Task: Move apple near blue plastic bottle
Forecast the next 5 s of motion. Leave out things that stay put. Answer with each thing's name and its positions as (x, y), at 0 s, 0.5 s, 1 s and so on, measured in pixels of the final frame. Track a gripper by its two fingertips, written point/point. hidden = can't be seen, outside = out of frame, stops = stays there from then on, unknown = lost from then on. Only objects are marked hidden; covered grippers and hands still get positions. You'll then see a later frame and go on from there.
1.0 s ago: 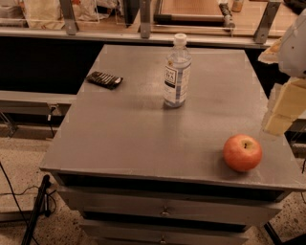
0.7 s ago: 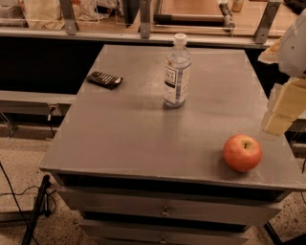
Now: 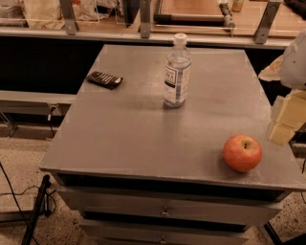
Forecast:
red apple: (242, 153) (242, 153) (242, 153) (242, 153) (242, 153) (242, 153) (242, 153) (242, 153) (242, 153) (241, 148) (240, 139)
robot gripper with yellow fingers: (273, 145)/(259, 77) (270, 158)/(260, 84) (266, 158)/(256, 84) (264, 163)/(251, 90) (260, 169)/(248, 96) (255, 175)/(242, 103) (252, 180)/(237, 108) (250, 180)/(235, 112) (244, 175)/(232, 118) (239, 167)/(231, 126) (237, 155)/(229, 122)

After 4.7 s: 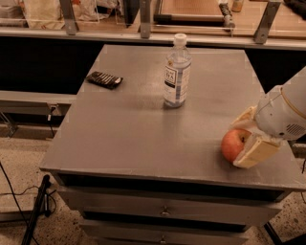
red apple: (240, 147) (240, 135) (234, 114) (222, 94) (216, 89) (215, 87) (212, 91) (208, 96) (205, 95) stops
robot gripper with yellow fingers: (238, 165)/(230, 129) (236, 151)/(229, 119) (229, 129)/(224, 100) (215, 107)/(215, 81) (209, 102)/(211, 77) (207, 99)/(210, 75) (204, 102)/(207, 79) (200, 106)/(204, 84) (197, 105)/(201, 84) (197, 104)/(202, 82) (198, 107)/(206, 77)

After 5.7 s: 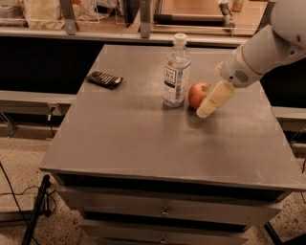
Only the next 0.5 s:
robot gripper with yellow fingers: (201, 114)/(215, 69) (223, 110)/(230, 59)

